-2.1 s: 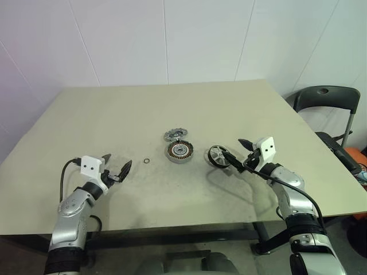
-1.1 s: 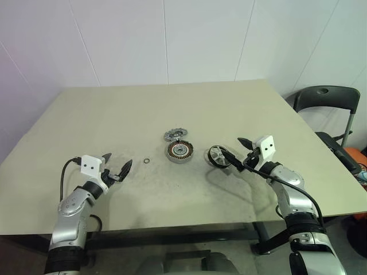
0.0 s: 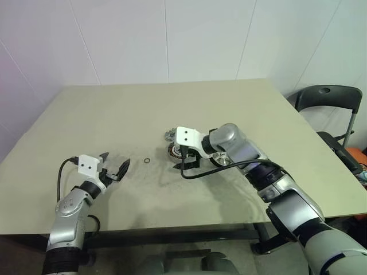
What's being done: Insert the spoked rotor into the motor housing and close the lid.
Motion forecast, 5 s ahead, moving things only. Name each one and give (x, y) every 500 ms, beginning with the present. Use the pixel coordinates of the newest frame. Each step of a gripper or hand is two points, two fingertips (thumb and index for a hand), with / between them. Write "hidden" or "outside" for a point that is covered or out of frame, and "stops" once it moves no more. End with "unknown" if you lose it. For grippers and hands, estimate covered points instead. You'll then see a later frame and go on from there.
round gray metal lid: (175, 135) (175, 135) (175, 135) (175, 135) (175, 135) (173, 135) (168, 136) (169, 140) stops
right gripper: (173, 167)/(177, 147) (174, 170)/(174, 147) (178, 167)/(174, 146) (178, 163)/(174, 142) (180, 166)/(175, 144) (180, 166)/(175, 145) (180, 162)/(176, 146) (187, 163)/(182, 151) (182, 165)/(178, 153) (180, 168)/(175, 150) (182, 170)/(176, 149)

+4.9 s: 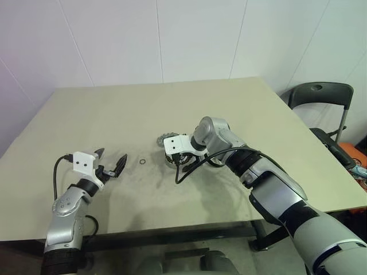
motor housing with copper coils: (178, 156) (179, 157) (176, 162) (176, 170) (173, 171) (173, 170) (173, 170) (173, 170) (174, 170) (178, 170) (178, 170)
round gray metal lid: (169, 140) (169, 140) (162, 146) (161, 152) (157, 154) (157, 154) (157, 154) (157, 154) (157, 154) (161, 154) (161, 154)
left gripper: (104, 148)/(127, 154) (104, 148)/(127, 154) (104, 148)/(126, 154) (104, 150)/(126, 155) (104, 150)/(126, 155) (92, 148)/(115, 154) (83, 152)/(106, 159) (106, 156)/(126, 164) (124, 156)/(141, 166) (130, 154)/(146, 163) (135, 152)/(150, 162)
right gripper: (182, 171)/(175, 148) (182, 168)/(176, 149) (179, 173)/(174, 154) (181, 180)/(174, 160) (180, 185)/(173, 157) (189, 167)/(183, 145) (189, 155)/(194, 133) (194, 150)/(201, 129) (197, 161)/(202, 139) stops

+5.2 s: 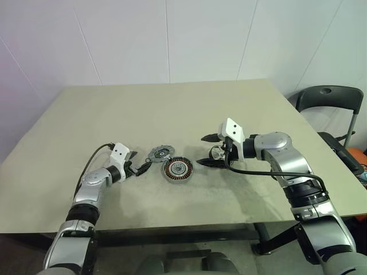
small metal ring: (147, 160) (147, 161) (146, 162) (132, 176) (151, 168) (171, 163) (179, 165) stops
left gripper: (138, 152)/(152, 162) (141, 155)/(152, 162) (144, 160)/(149, 163) (130, 174)/(134, 177) (149, 166)/(152, 170) (169, 159)/(171, 165) (178, 160)/(180, 166) (180, 161)/(181, 166) (181, 161)/(182, 167) (181, 162)/(182, 168) (179, 155)/(185, 172)

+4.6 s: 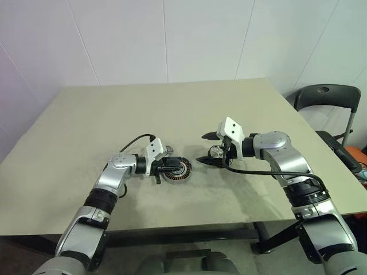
left gripper: (181, 162)/(182, 168) (178, 153)/(185, 172) (157, 154)/(168, 171) (135, 154)/(150, 169) (126, 155)/(142, 169) stops
right gripper: (196, 159)/(201, 137) (196, 159)/(201, 137) (186, 160)/(189, 146) (175, 160)/(176, 155) (173, 161)/(174, 159) (174, 163)/(174, 160) (170, 162)/(171, 159) (170, 160)/(171, 157) (170, 158)/(171, 155) (171, 169)/(171, 166) (169, 163)/(169, 161)
human hand: outside outside outside outside outside outside outside outside outside (364, 154)/(358, 151) (351, 149)/(345, 147)

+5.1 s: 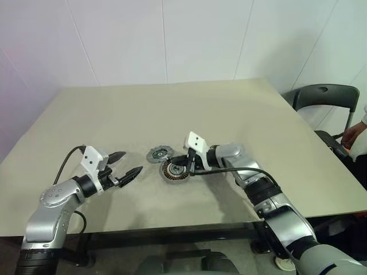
human hand: (348, 148)/(342, 146) (332, 150)/(326, 148) (325, 143)/(320, 141) (318, 136)/(313, 134) (313, 131)/(309, 128) (313, 131)/(308, 128) (313, 131)/(309, 128) (316, 133)/(311, 131) (321, 135)/(315, 134) (327, 127)/(321, 129) (312, 130)/(306, 128)

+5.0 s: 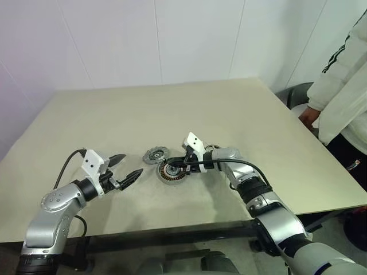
right gripper: (166, 163)/(167, 160) (168, 165)/(169, 162) (166, 163)/(167, 160) (167, 164)/(168, 161) (169, 166)/(170, 164) (166, 153)/(167, 150) (167, 164)/(168, 162) (187, 150)/(187, 148) (217, 157)/(221, 151) (225, 170)/(233, 158) (221, 177)/(225, 159)
human hand: (312, 130)/(306, 128) (308, 127)/(302, 124) (307, 125)/(302, 122) (308, 125)/(302, 122) (308, 126)/(303, 123) (310, 127)/(306, 125) (309, 129)/(304, 126) (313, 129)/(308, 127) (283, 99)/(275, 101) (183, 158)/(175, 166) (180, 165)/(173, 169)

